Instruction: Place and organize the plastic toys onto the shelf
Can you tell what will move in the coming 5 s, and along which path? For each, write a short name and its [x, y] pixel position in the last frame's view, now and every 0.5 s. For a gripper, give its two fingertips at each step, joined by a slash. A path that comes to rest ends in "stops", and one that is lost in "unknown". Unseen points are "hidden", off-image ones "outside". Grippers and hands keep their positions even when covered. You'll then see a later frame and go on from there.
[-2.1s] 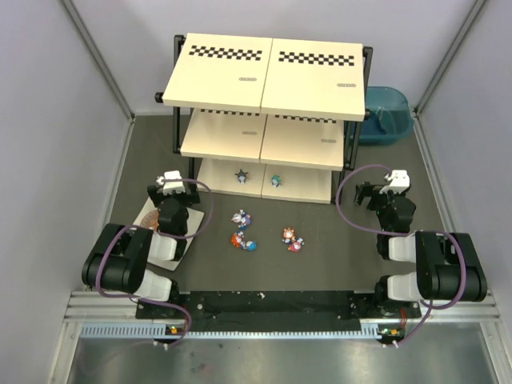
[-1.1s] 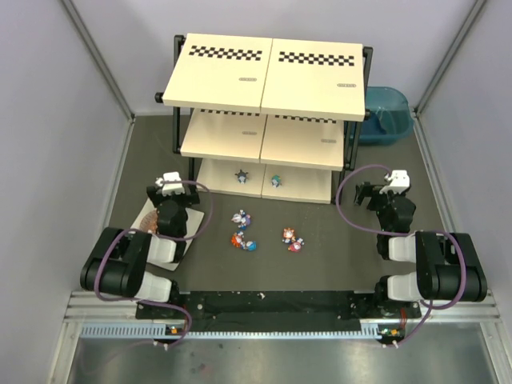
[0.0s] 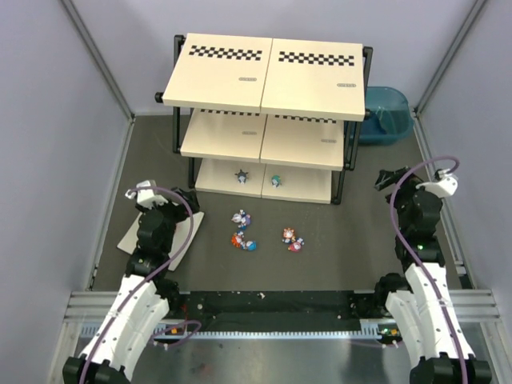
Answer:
robot's left gripper: [171, 199]/[194, 190] [207, 216]/[230, 213] [233, 237]/[257, 239] [237, 241]/[260, 245] stops
robot's right gripper: [383, 171]/[404, 186] [340, 202]/[359, 209] [308, 240]/[326, 240] [303, 239]/[315, 236] [298, 230]/[309, 228] [300, 233]/[307, 231] [304, 240]/[310, 239] [305, 254]/[311, 253] [302, 254]/[316, 249] [297, 260]/[308, 255] [297, 260]/[305, 256]

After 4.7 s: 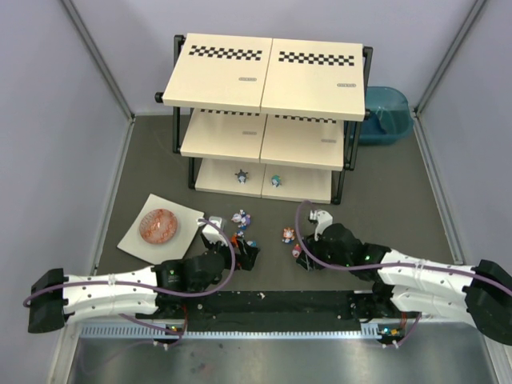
pink-haired toy figure: [298, 254] [298, 254] [298, 254] [295, 244] [292, 231] [292, 230] [291, 230] [291, 230] [291, 230] [291, 230] [273, 226]
robot's left gripper: [235, 243]/[258, 247] [234, 242]/[257, 246] [234, 241]/[258, 245] [250, 236]/[269, 238] [265, 234]/[286, 235] [277, 232]/[299, 233] [277, 226]/[297, 226] [280, 226]/[296, 226] [288, 228]/[297, 227] [290, 227]/[297, 227] [271, 228]/[278, 229]
robot's right gripper: [297, 260]/[306, 255] [296, 260]/[304, 256] [297, 258]/[300, 257] [296, 250]/[298, 248] [293, 234]/[296, 232] [293, 235]/[295, 233] [293, 236]/[295, 234] [292, 238]/[294, 235] [292, 237]/[294, 234] [293, 237]/[295, 234] [302, 240]/[313, 224]

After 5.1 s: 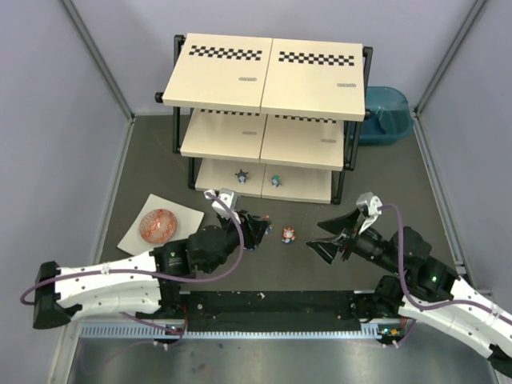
pink-haired toy figure: [266, 224] [233, 160] [246, 143] [250, 137] [255, 136] [256, 136] [254, 139] [255, 140] stops
robot's left gripper: [261, 217]/[268, 219] [234, 151]/[242, 153] [240, 136]/[248, 138] [246, 132]/[254, 134] [252, 131]/[260, 133] [253, 131]/[260, 133] [250, 133]/[258, 136] [252, 136]/[259, 138] [253, 136]/[260, 138] [252, 137]/[259, 140] [245, 137]/[262, 142]

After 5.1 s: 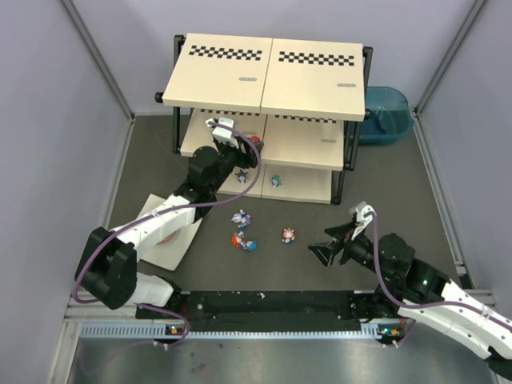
orange-maned toy figure: [288, 235] [288, 235] [288, 235] [288, 235] [288, 235] [286, 234] [283, 227] [281, 220] [279, 223] [276, 225] [274, 227]
robot's left gripper: [244, 137]/[262, 142] [232, 131]/[254, 137] [214, 178]/[235, 182] [214, 201]/[233, 203] [215, 204]/[233, 206] [217, 207]/[235, 208] [237, 215]/[250, 215] [265, 225]/[280, 226] [259, 220]/[277, 219] stops
robot's right gripper: [308, 244]/[324, 230] [309, 243]/[325, 230] [303, 246]/[320, 241] [289, 244]/[307, 243] [284, 238]/[296, 238] [289, 237]/[291, 237] [287, 231]/[289, 230] [285, 222]/[288, 220] [281, 220]/[284, 218] [275, 227]/[277, 225] [274, 228]/[277, 226]

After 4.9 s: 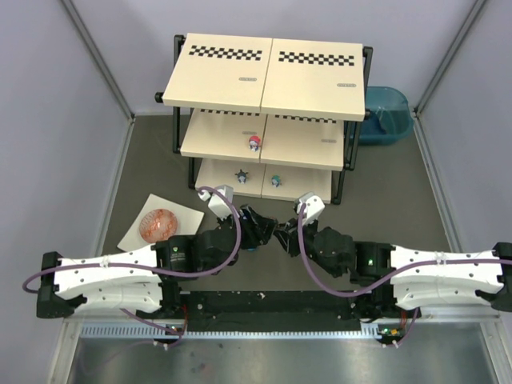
orange-maned toy figure: [274, 226] [273, 227] [273, 227] [274, 227] [270, 227] [267, 235] [271, 243] [277, 247] stops
robot's left gripper: [262, 222]/[275, 220] [260, 223]/[275, 221] [266, 223]/[269, 222] [268, 224]/[268, 224] [263, 224]/[263, 224] [258, 232]/[258, 232] [262, 240]/[262, 240] [270, 245]/[270, 245] [270, 244]/[270, 244] [262, 231]/[268, 252] [264, 223]/[278, 239]
robot's right gripper: [274, 227]/[277, 226] [273, 230]/[276, 228] [274, 230]/[276, 228] [277, 226]/[277, 226] [280, 228]/[292, 220] [281, 242]/[291, 223] [276, 266]/[279, 241] [273, 262]/[275, 239] [272, 252]/[272, 247] [273, 251]/[274, 247] [269, 251]/[270, 246]

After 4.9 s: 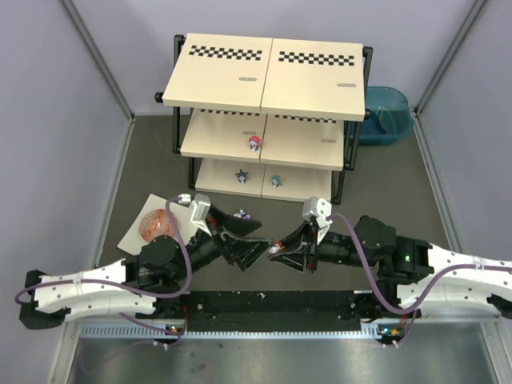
orange-maned toy figure: [275, 248] [275, 237] [275, 230] [276, 227] hidden hidden hidden hidden hidden hidden hidden
robot's left gripper: [261, 224]/[274, 240] [267, 225]/[283, 236] [268, 224]/[281, 231] [272, 221]/[283, 223] [275, 221]/[284, 223] [259, 218]/[267, 220] [219, 165]/[229, 165] [224, 138]/[234, 139] [217, 134]/[228, 133] stops
robot's right gripper: [270, 253]/[271, 247] [267, 243]/[271, 238] [275, 229]/[280, 225] [275, 228]/[279, 224] [271, 231]/[283, 220] [291, 231]/[315, 204] [308, 227]/[333, 204] [317, 226]/[341, 206] [317, 227]/[342, 207] stops

